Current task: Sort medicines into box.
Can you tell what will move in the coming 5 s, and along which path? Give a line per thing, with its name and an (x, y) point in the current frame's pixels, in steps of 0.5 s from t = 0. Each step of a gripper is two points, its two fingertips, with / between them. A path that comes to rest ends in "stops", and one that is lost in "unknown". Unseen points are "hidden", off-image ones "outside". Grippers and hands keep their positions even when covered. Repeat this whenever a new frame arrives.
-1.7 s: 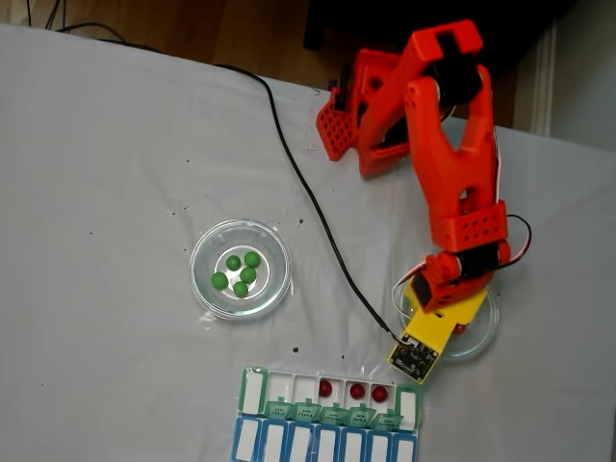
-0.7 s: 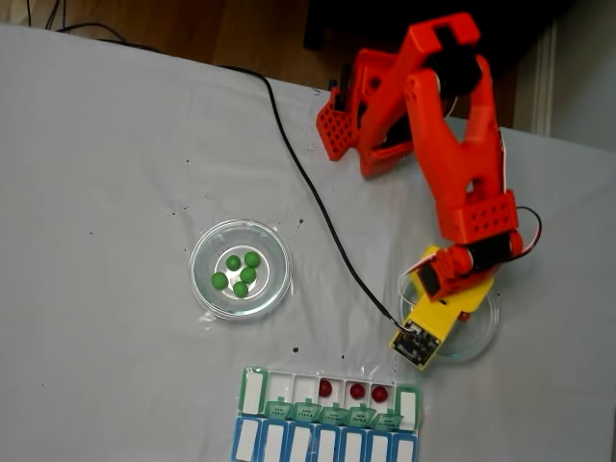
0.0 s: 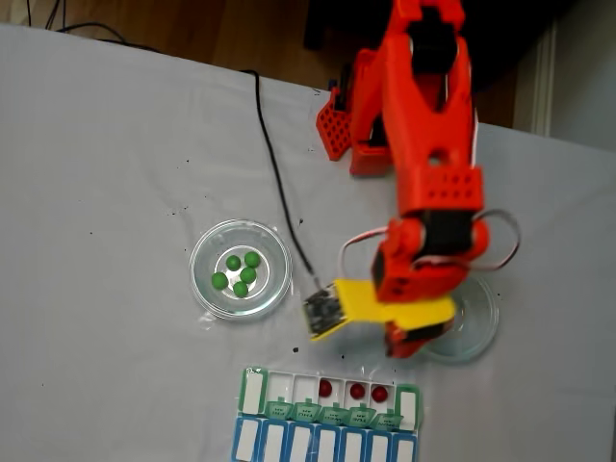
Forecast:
yellow and red gripper: (385, 335)/(391, 350) (329, 356)/(328, 372) (311, 371)/(309, 386) (307, 380)/(305, 396) (308, 381)/(305, 427) (312, 380)/(311, 424) (334, 366)/(334, 386) (391, 342)/(396, 359) (419, 320)/(433, 332) (424, 317)/(447, 330) (424, 319)/(454, 333)

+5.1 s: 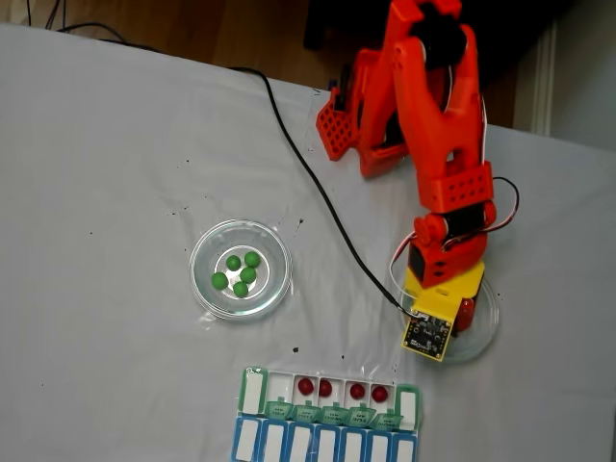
yellow and red gripper: (424, 320)/(455, 334) (422, 330)/(458, 344) (423, 326)/(458, 340) (436, 307)/(460, 319) (439, 304)/(461, 320) (439, 302)/(456, 319) (434, 306)/(449, 322) (431, 310)/(451, 320) (435, 306)/(457, 310) (428, 303)/(455, 305) (424, 300)/(451, 301)

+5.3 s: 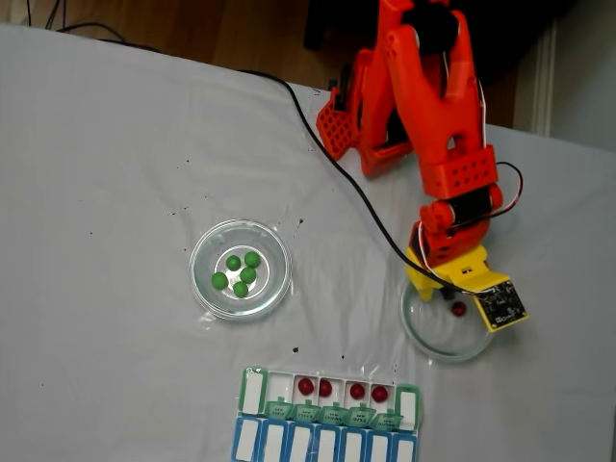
red pill: (458, 309) hidden hidden hidden (452, 294) (454, 297) hidden hidden hidden hidden hidden
yellow and red gripper: (425, 299)/(449, 297) (425, 294)/(450, 292) (446, 276)/(473, 280) (449, 278)/(475, 290) (449, 282)/(459, 306) (444, 283)/(452, 308) (443, 286)/(450, 310) (446, 295)/(453, 318) (449, 293)/(454, 320) (447, 290)/(452, 317) (446, 291)/(451, 316)

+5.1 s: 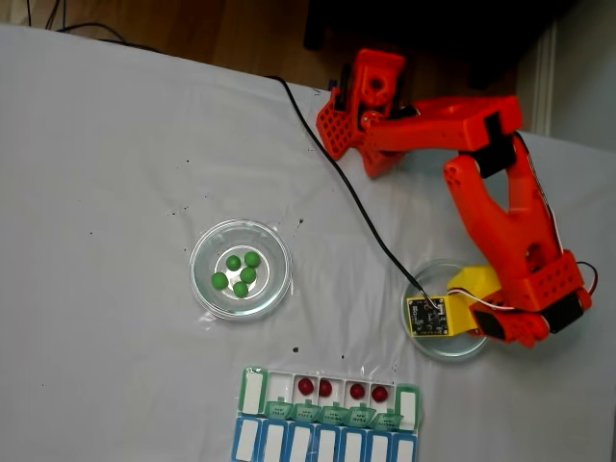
yellow and red gripper: (446, 291)/(450, 316) (444, 293)/(449, 310) (447, 296)/(449, 311) (448, 296)/(450, 311) (445, 298)/(448, 313) (432, 306)/(434, 321) (419, 315)/(421, 330) (401, 324)/(401, 340) (358, 338)/(356, 353) (315, 352)/(312, 366) (289, 364)/(284, 378)

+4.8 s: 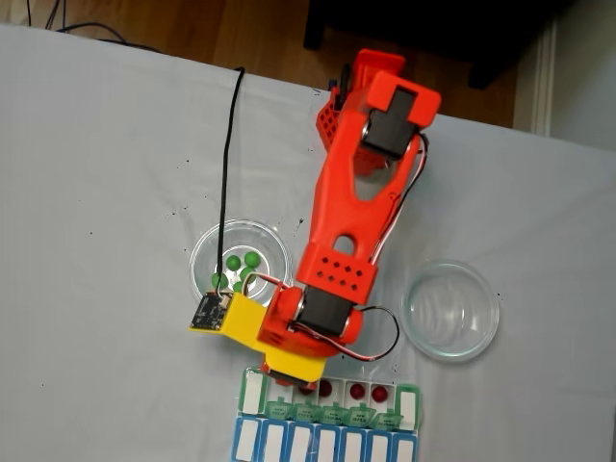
yellow and red gripper: (290, 360)/(285, 374) (287, 369)/(282, 383) (284, 378)/(279, 392) (283, 379)/(276, 401) (286, 375)/(275, 413) (301, 357)/(291, 398) (295, 336)/(290, 358) (273, 296)/(267, 313) (262, 278)/(261, 294) (254, 266)/(260, 281) (251, 256)/(264, 270)

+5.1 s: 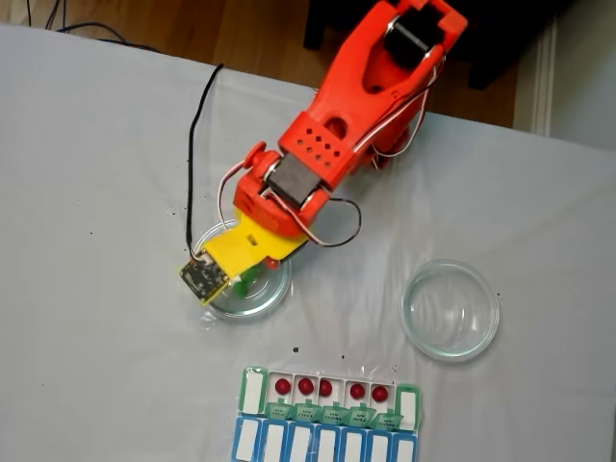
yellow and red gripper: (251, 255)/(267, 268) (248, 253)/(270, 268) (246, 252)/(270, 269) (246, 253)/(269, 269) (246, 254)/(268, 271) (246, 256)/(266, 271) (247, 257)/(261, 268) (249, 258)/(261, 267) (245, 249)/(257, 259) (244, 288)/(253, 299) (389, 370)/(395, 384)

